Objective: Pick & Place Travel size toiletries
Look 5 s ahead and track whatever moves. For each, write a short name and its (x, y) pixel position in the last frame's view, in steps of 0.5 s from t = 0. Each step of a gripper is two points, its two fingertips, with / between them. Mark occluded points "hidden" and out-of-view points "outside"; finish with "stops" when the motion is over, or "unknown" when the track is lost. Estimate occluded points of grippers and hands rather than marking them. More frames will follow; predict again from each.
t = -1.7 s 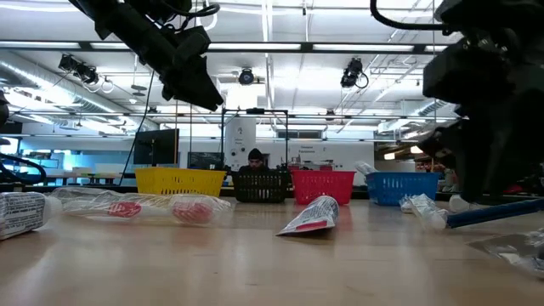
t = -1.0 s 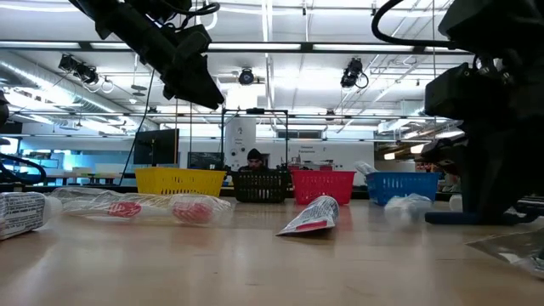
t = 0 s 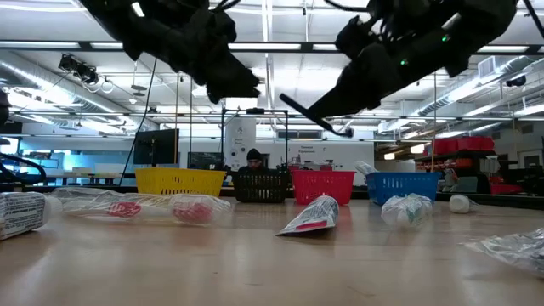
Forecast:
blue razor: (316, 118) (312, 117) (307, 116) (306, 116) (305, 116) (304, 116) (271, 140) (198, 123) hidden hidden hidden
robot's left gripper: (259, 94)/(258, 84) (278, 105)/(279, 96) (282, 95)/(282, 87) (282, 93)/(282, 91) (282, 93)/(282, 91) (281, 96)/(281, 94) (257, 122)/(259, 121) (189, 104)/(192, 103) (185, 134)/(188, 134) (180, 159)/(184, 160) (187, 156)/(193, 157)
robot's right gripper: (307, 114)/(307, 115) (299, 117)/(299, 118) (294, 106)/(294, 108) (292, 100)/(292, 101) (292, 103)/(292, 104) (293, 106)/(293, 108) (295, 110)/(297, 112) (297, 114)/(299, 115) (295, 110)/(297, 113) stops

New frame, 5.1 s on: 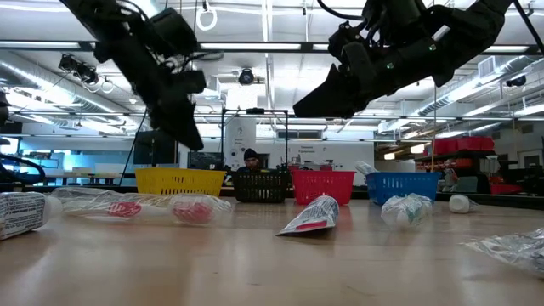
white toothpaste tube: (20, 213) (20, 213) (21, 214) (35, 216) (103, 198) (223, 114) (258, 134) (259, 163) hidden hidden hidden
wrapped red and white toothbrush: (102, 205) (102, 205) (102, 205) (102, 205) (110, 205) (150, 205) stops
wrapped red and white toothbrush: (190, 209) (190, 209) (190, 209) (190, 209) (197, 209) (229, 207) stops
robot's left gripper: (197, 150)/(201, 148) (145, 114)/(119, 100) (77, 194)/outside (65, 225)/(7, 229) (92, 218)/(68, 219) (207, 128)/(200, 130) (243, 143)/(244, 144) (248, 171)/(253, 169) (246, 172)/(253, 171) (259, 154)/(263, 149) (247, 143)/(240, 132)
robot's right gripper: (296, 109)/(297, 113) (300, 119)/(301, 122) (304, 126)/(305, 131) (305, 128)/(307, 133) (305, 128)/(307, 133) (308, 134)/(310, 138) (308, 134)/(310, 138) (308, 134)/(310, 138) (309, 135)/(310, 139) (309, 135)/(310, 139) (312, 131)/(311, 138)

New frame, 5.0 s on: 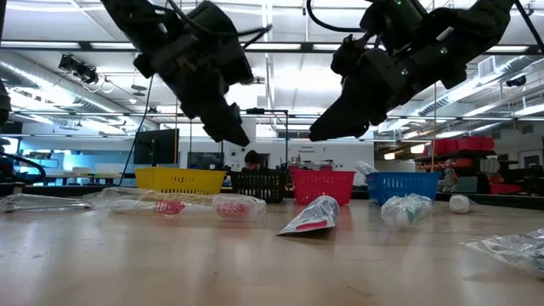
slim silver item in clear wrapper: (45, 202) (45, 202) (45, 202) (45, 202) (48, 203) (50, 203) (51, 203) (51, 204) (51, 204) (119, 190) (221, 132)
wrapped red and white toothbrush: (229, 207) (229, 207) (229, 207) (229, 207) (229, 207) (229, 207) (229, 207) (229, 207) (229, 207) (230, 207) (243, 207)
robot's left gripper: (247, 143)/(240, 132) (219, 157)/(208, 150) (184, 181)/(173, 177) (60, 189)/(54, 192) (44, 190)/(40, 193) (55, 189)/(51, 191) (55, 187)/(53, 188) (43, 211)/(40, 212) (51, 212)/(45, 214) (104, 194)/(101, 195) (208, 143)/(207, 141)
robot's right gripper: (312, 131)/(311, 138) (359, 183)/(357, 185) (361, 150)/(351, 162) (358, 159)/(350, 168) (358, 159)/(350, 168) (358, 159)/(350, 167) (355, 160)/(348, 168) (355, 160)/(348, 168) (354, 159)/(348, 167) (342, 146)/(336, 155) (307, 142)/(298, 148)

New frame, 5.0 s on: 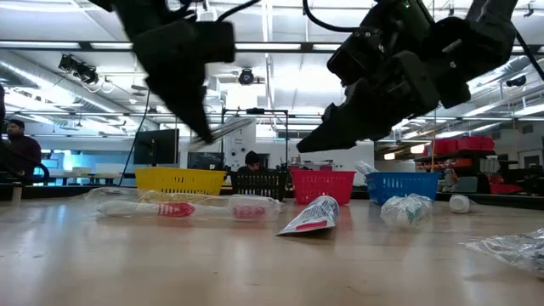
slim silver item in clear wrapper: (221, 132) (246, 112) (263, 99) (265, 96) (269, 111) (287, 138) (321, 133) hidden hidden hidden hidden
robot's left gripper: (208, 143)/(207, 141) (253, 113)/(253, 110) (268, 101)/(268, 98) (268, 100)/(269, 97) (268, 101)/(269, 97) (267, 102)/(270, 98) (268, 101)/(272, 97) (268, 101)/(271, 97) (268, 101)/(271, 97) (268, 101)/(272, 97) (271, 98)/(275, 94)
robot's right gripper: (307, 142)/(298, 148) (278, 93)/(273, 102) (274, 70)/(269, 81) (273, 73)/(270, 79) (273, 80)/(271, 84) (286, 126)/(287, 127) (316, 136)/(319, 136) (311, 148)/(318, 149) (296, 123)/(301, 124) (393, 141)/(378, 149) (417, 197)/(397, 201)

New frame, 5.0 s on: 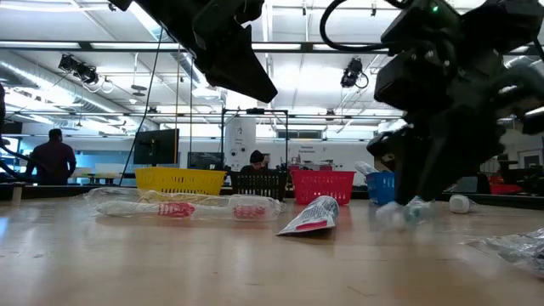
wrapped green and white toothbrush: (403, 213) (399, 191) (394, 160) (391, 120) (395, 156) (391, 171) (385, 174) stops
robot's right gripper: (417, 197)/(397, 201) (397, 225)/(384, 221) (358, 149)/(354, 148) (374, 117)/(377, 117) (379, 150)/(383, 150) (377, 164)/(385, 163) (349, 133)/(356, 136) (332, 107)/(332, 113) (353, 114)/(346, 122) (387, 133)/(376, 141) (395, 115)/(381, 125)

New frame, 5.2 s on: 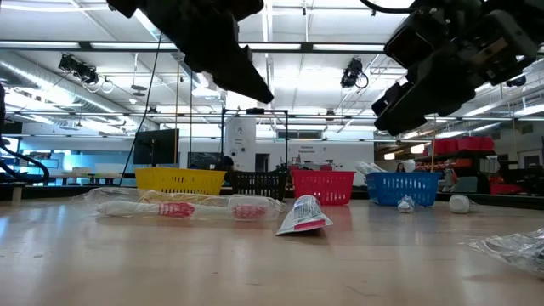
white toothpaste tube: (305, 216) (305, 216) (305, 216) (305, 216) (296, 215) (296, 203) (267, 160) (262, 151) (259, 156) hidden hidden
robot's left gripper: (269, 99)/(265, 92) (295, 118)/(300, 101) (302, 176)/(315, 163) (294, 178)/(313, 165) (300, 217)/(320, 209) (303, 212)/(311, 210) (277, 157)/(284, 156) (263, 144)/(269, 145) (261, 155)/(266, 154) stops
robot's right gripper: (389, 118)/(376, 127) (370, 120)/(360, 127) (353, 133)/(347, 138) (355, 148)/(349, 153) (352, 145)/(347, 150) (352, 145)/(347, 150) (358, 153)/(352, 158) (357, 152)/(351, 156) (357, 153)/(351, 157) (372, 169)/(361, 171) (403, 205)/(389, 199)

